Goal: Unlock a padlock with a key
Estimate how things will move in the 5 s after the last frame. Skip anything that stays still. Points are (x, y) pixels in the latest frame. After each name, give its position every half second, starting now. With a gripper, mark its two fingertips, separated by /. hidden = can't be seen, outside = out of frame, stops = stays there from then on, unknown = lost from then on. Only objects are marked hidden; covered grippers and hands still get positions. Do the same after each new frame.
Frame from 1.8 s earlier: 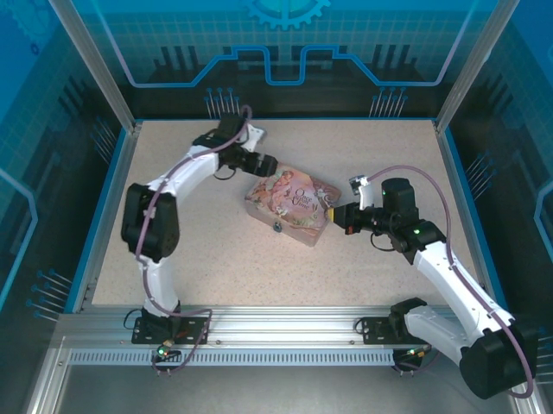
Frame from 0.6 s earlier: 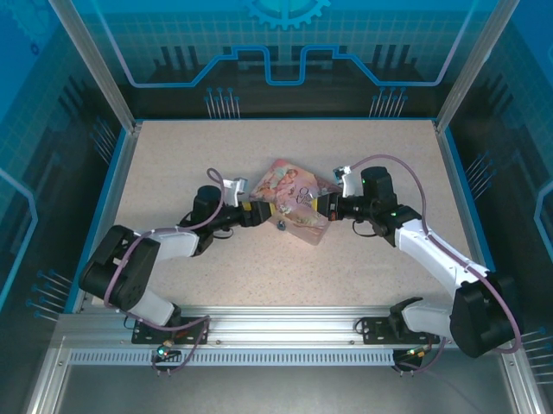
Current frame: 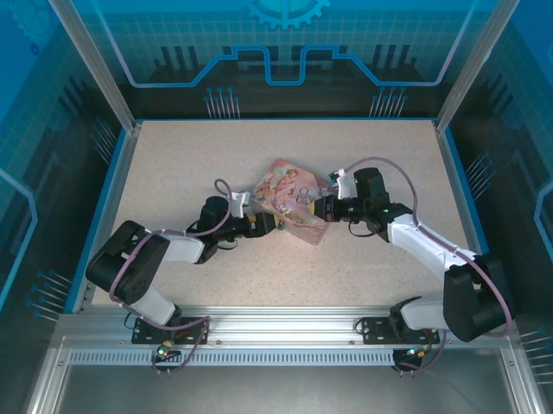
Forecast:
pink illustrated tin box: (294, 201) (293, 201) (294, 201) (293, 199) (293, 199) (293, 199) (296, 197) (299, 194) (303, 192) (306, 190) (307, 190)
small blue padlock: (281, 225) (281, 226) hidden hidden hidden hidden hidden hidden hidden hidden (302, 211)
robot's left gripper: (262, 216)/(278, 216) (268, 224)/(283, 224) (273, 221)/(287, 222) (275, 217)/(289, 221) (280, 220)/(291, 223) (280, 220)/(290, 223) (280, 218)/(289, 220) (282, 212)/(289, 213) (284, 211)/(289, 211) (290, 201)/(294, 200) (298, 205)/(301, 203)
robot's right gripper: (313, 207)/(313, 207) (309, 213)/(309, 213) (314, 209)/(314, 209) (314, 209)/(314, 209) (314, 210)/(314, 210) (314, 210)/(314, 210) (314, 210)/(314, 210) (314, 208)/(314, 208) (317, 202)/(317, 202) (331, 224)/(331, 224) (327, 236)/(327, 236)

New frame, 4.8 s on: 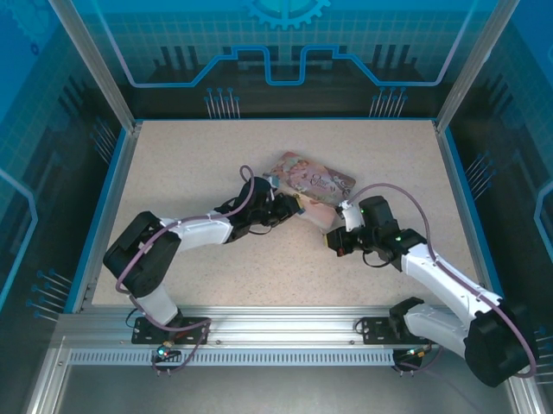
robot's right gripper: (328, 237)/(329, 237) (323, 229)/(323, 229) (318, 223)/(318, 223) (316, 219)/(316, 219) (316, 217)/(316, 217) (314, 216)/(314, 216) (311, 212)/(311, 212) (309, 210)/(309, 210) (309, 206)/(309, 206) (309, 210)/(309, 210) (310, 216)/(310, 216)

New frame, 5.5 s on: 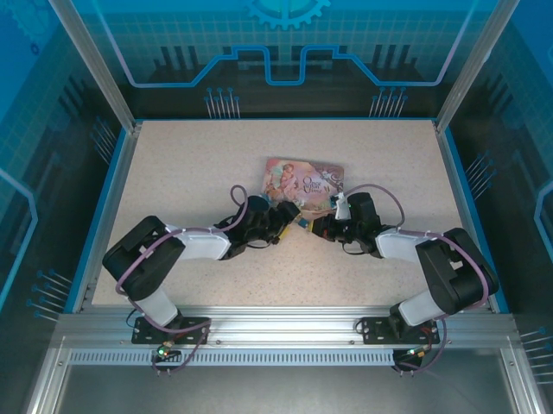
small blue padlock: (303, 223) (304, 223) (305, 223) (306, 223) (307, 223) (308, 222) (307, 220) (301, 214) (299, 212) (299, 212) hidden
robot's left gripper: (287, 223)/(298, 209) (301, 224)/(306, 215) (302, 221)/(303, 219) (300, 222)/(303, 216) (301, 219)/(304, 213) (303, 216)/(304, 215) (301, 215)/(302, 214) (295, 209)/(296, 208) (297, 207)/(298, 206) stops
robot's right gripper: (312, 227)/(312, 227) (312, 226)/(312, 226) (313, 226)/(313, 226) (312, 225)/(312, 225) (312, 226)/(312, 226) (312, 225)/(312, 225) (320, 224)/(333, 225) (314, 220)/(327, 207) (307, 225)/(313, 211) stops

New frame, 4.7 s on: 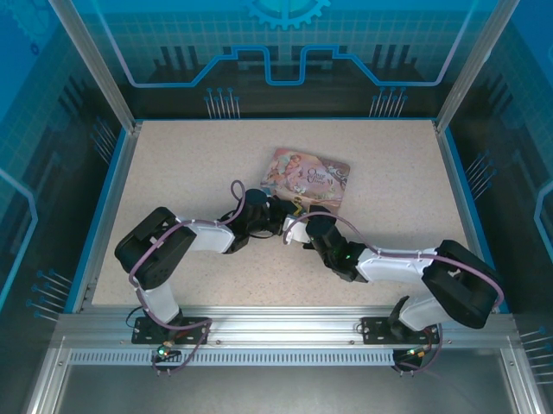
robot's right gripper: (309, 220)/(315, 207) (307, 214)/(311, 206) (307, 211)/(308, 211) (307, 213)/(307, 213) (308, 216)/(308, 216) (308, 221)/(308, 221) (317, 227)/(327, 222) (308, 231)/(318, 224) (308, 225)/(316, 218) (307, 219)/(311, 216) (308, 217)/(308, 217)

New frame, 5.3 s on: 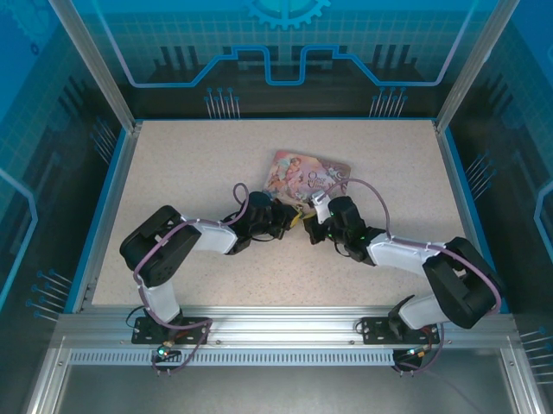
pink illustrated tin box: (306, 185) (305, 185) (304, 185) (304, 185) (304, 185) (304, 185) (303, 184) (299, 176) stops
small blue padlock: (301, 215) (299, 215) (298, 215) (297, 213) (296, 212) (296, 212) (296, 211) (296, 205) stops
robot's left gripper: (299, 210)/(299, 210) (297, 209)/(297, 209) (293, 209)/(294, 209) (288, 219)/(293, 208) (254, 200)/(265, 186) (247, 201)/(261, 188) (249, 180)/(266, 167) (256, 185)/(271, 175) (245, 181)/(260, 173) (256, 203)/(271, 195) (257, 201)/(271, 193)
robot's right gripper: (307, 218)/(307, 218) (305, 216)/(305, 216) (314, 216)/(324, 215) (321, 201)/(338, 201) (333, 196)/(356, 198) (326, 200)/(349, 205) (317, 191)/(340, 197) (318, 175)/(342, 180) (320, 198)/(340, 198) (294, 215)/(311, 213) (289, 207)/(304, 205)

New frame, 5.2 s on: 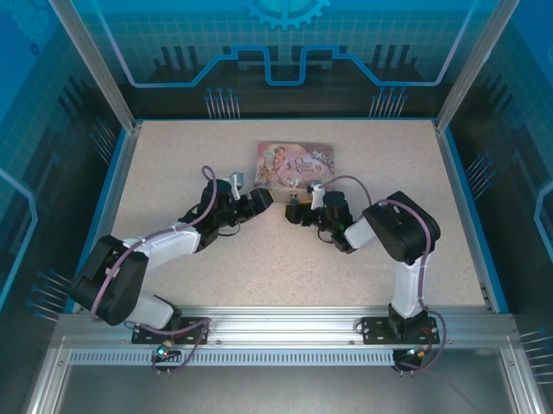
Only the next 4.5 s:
small metal keys: hidden (282, 210) (285, 213) (289, 216) (290, 218) (292, 220) (293, 218) (292, 216) (292, 213) (292, 211)
robot's left gripper: (257, 201)/(271, 193) (257, 201)/(271, 194) (262, 207)/(276, 199) (275, 210)/(286, 204) (285, 207)/(294, 202) (289, 207)/(298, 202) (284, 203)/(294, 198) (281, 213)/(287, 207) (286, 211)/(289, 206) (287, 210)/(289, 206)
robot's right gripper: (288, 205)/(300, 203) (287, 203)/(291, 203) (291, 204)/(291, 204) (296, 207)/(296, 207) (297, 211)/(297, 211) (300, 212)/(300, 212) (301, 211)/(301, 211) (300, 206)/(300, 206) stops

